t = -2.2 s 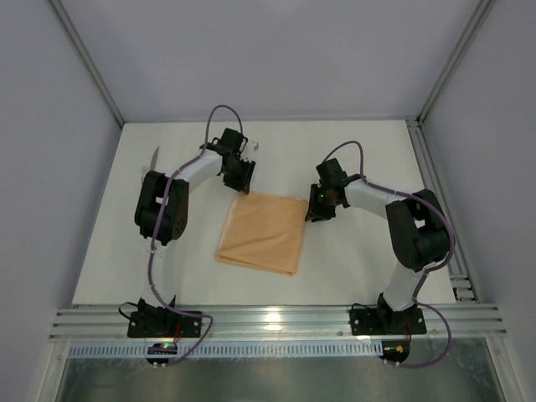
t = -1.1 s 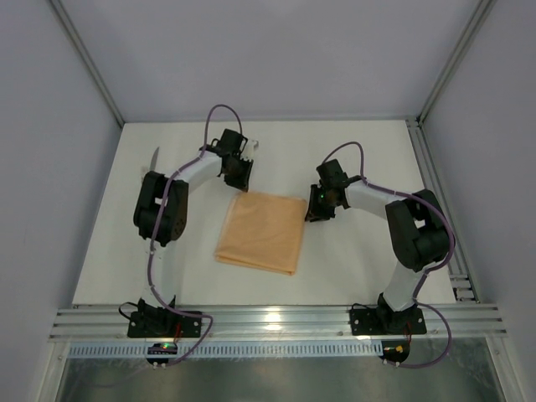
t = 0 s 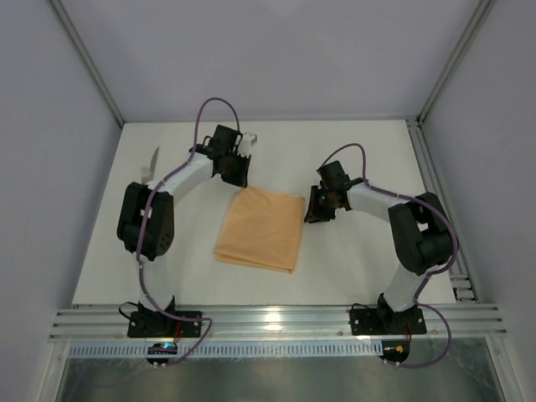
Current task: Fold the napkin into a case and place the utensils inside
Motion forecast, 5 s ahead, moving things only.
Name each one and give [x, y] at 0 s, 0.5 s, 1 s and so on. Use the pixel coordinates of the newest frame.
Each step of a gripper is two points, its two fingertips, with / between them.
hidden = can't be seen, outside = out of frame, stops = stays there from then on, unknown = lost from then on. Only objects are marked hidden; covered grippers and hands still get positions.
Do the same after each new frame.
robot's left gripper: [246, 185]/[246, 186] [248, 189]/[248, 189] [261, 206]/[261, 206] [276, 237]/[276, 237] [282, 253]/[282, 253] [286, 257]/[286, 258] [288, 252]/[289, 253] [290, 251]/[291, 252] [290, 252]/[291, 253] [286, 257]/[286, 258] [286, 257]/[286, 258]
robot's right gripper: [305, 221]/[309, 222] [305, 222]/[309, 223] [303, 217]/[306, 218] [300, 218]/[301, 218] [301, 215]/[302, 216] [303, 216]/[304, 216] [305, 207]/[306, 207] [304, 200]/[309, 202] [304, 208]/[305, 208] stops

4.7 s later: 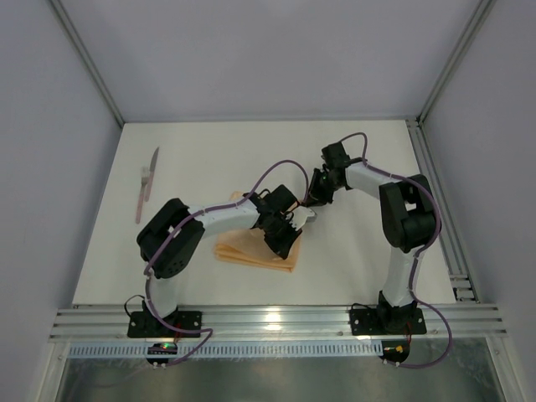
robot's left gripper: [286, 257]/[286, 258] [286, 257]/[286, 258] [286, 257]/[286, 258] [289, 254]/[290, 256] [291, 256]/[295, 260] [295, 246]/[300, 255] [230, 229]/[236, 234] [215, 230]/[222, 235] [216, 240]/[221, 244] stops
robot's right gripper: [303, 205]/[305, 206] [304, 203]/[307, 204] [304, 198]/[307, 199] [305, 203]/[308, 204] [307, 201]/[307, 201] [301, 190]/[302, 190] [282, 248]/[282, 248] [287, 257]/[287, 257] [287, 254]/[295, 249] [285, 258]/[290, 250] [289, 263]/[292, 256]

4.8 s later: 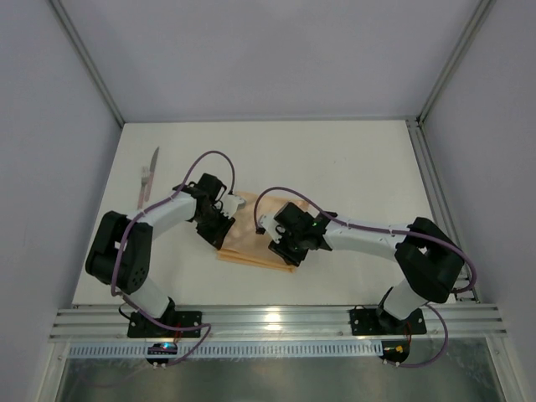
orange cloth napkin: [263, 231] [264, 232] [265, 232] [268, 234] [270, 237] [270, 237] [271, 238] [269, 242] [267, 247] stops
robot's left gripper: [216, 244]/[220, 248] [216, 244]/[220, 247] [216, 243]/[220, 247] [217, 245]/[223, 251] [217, 251]/[220, 257] [222, 252]/[224, 256] [224, 257]/[224, 257] [222, 259]/[222, 259] [220, 271]/[220, 271] [219, 267]/[221, 272] [223, 250]/[223, 265]
robot's right gripper: [287, 262]/[290, 255] [290, 264]/[292, 258] [292, 260]/[292, 259] [295, 258]/[295, 258] [295, 265]/[296, 264] [295, 264]/[295, 264] [295, 262]/[295, 262] [298, 270]/[298, 270] [298, 279]/[298, 279] [295, 277]/[300, 271] [291, 259]/[293, 258]

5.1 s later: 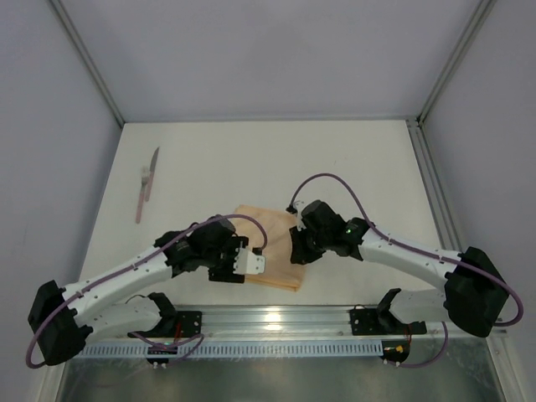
orange cloth napkin: [267, 247] [267, 247] [267, 247] [268, 247] [268, 248] [267, 248] [267, 248] [266, 249] [264, 252] [260, 263] [254, 282]
robot's left gripper: [234, 251]/[232, 273] [238, 259]/[232, 281] [235, 271]/[234, 274] [236, 269]/[236, 269] [235, 268]/[235, 268] [234, 268]/[234, 268] [235, 269]/[235, 269] [235, 270]/[235, 270] [237, 271]/[237, 271] [230, 267]/[230, 267] [220, 279]/[220, 279]
robot's right gripper: [291, 261]/[293, 260] [293, 267]/[296, 266] [290, 261]/[294, 258] [291, 268]/[294, 255] [297, 296]/[296, 280] [293, 295]/[291, 276] [288, 294]/[286, 278] [288, 286]/[287, 280] [291, 283]/[291, 283] [285, 289]/[285, 289] [279, 296]/[279, 296]

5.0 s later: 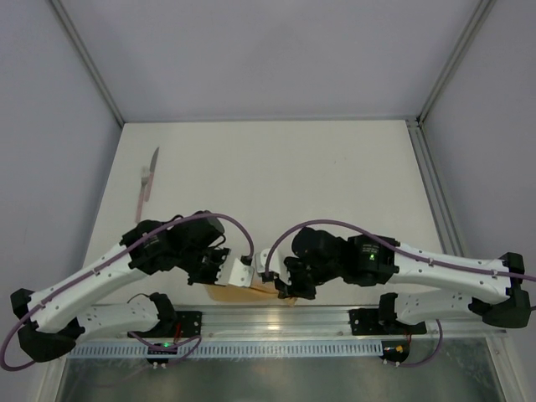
orange cloth napkin: [254, 282] [262, 300] [264, 305] [266, 283] [264, 268] [263, 266] [262, 263] [261, 260] [263, 253] [265, 244] [265, 237]
robot's left gripper: [220, 279]/[220, 279] [222, 281]/[222, 281] [230, 277]/[230, 277] [241, 246]/[241, 246] [238, 238]/[238, 238] [238, 235]/[238, 235] [236, 231]/[236, 231] [239, 228]/[239, 228] [235, 209]/[240, 214] [227, 215]/[231, 218] [228, 215]/[228, 215]
robot's right gripper: [279, 296]/[279, 296] [277, 317]/[277, 317] [286, 298]/[286, 298] [295, 262]/[295, 262] [289, 238]/[290, 237] [294, 223]/[299, 221] [293, 233]/[301, 231] [293, 227]/[294, 227] [295, 219]/[295, 219] [293, 208]/[293, 208] [295, 193]/[302, 192]

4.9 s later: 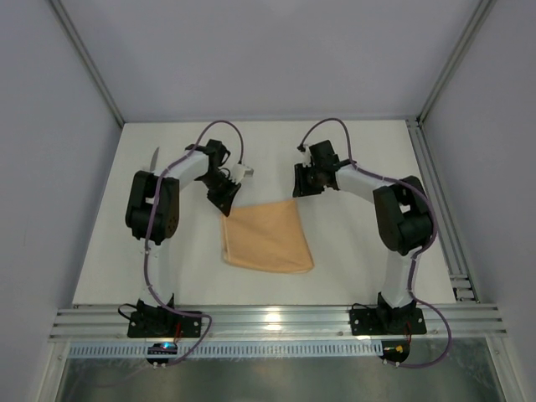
orange cloth napkin: [266, 238] [257, 229] [251, 225] [245, 223] stops
robot's left gripper: [229, 215]/[229, 215] [215, 214]/[215, 214] [200, 222]/[200, 222] [199, 222]/[199, 222] [197, 222]/[197, 222] [193, 220]/[198, 220] [195, 208]/[201, 210] [195, 232]/[197, 244] [200, 237]/[200, 250] [208, 243]/[207, 258] [224, 252]/[220, 264]
robot's right gripper: [294, 195]/[300, 195] [264, 218]/[272, 211] [239, 257]/[247, 243] [227, 269]/[232, 252] [244, 262]/[248, 247] [250, 254]/[250, 251] [251, 250]/[251, 250] [249, 250]/[249, 250] [250, 248]/[252, 243] [248, 235]/[252, 230] [288, 207]/[295, 205]

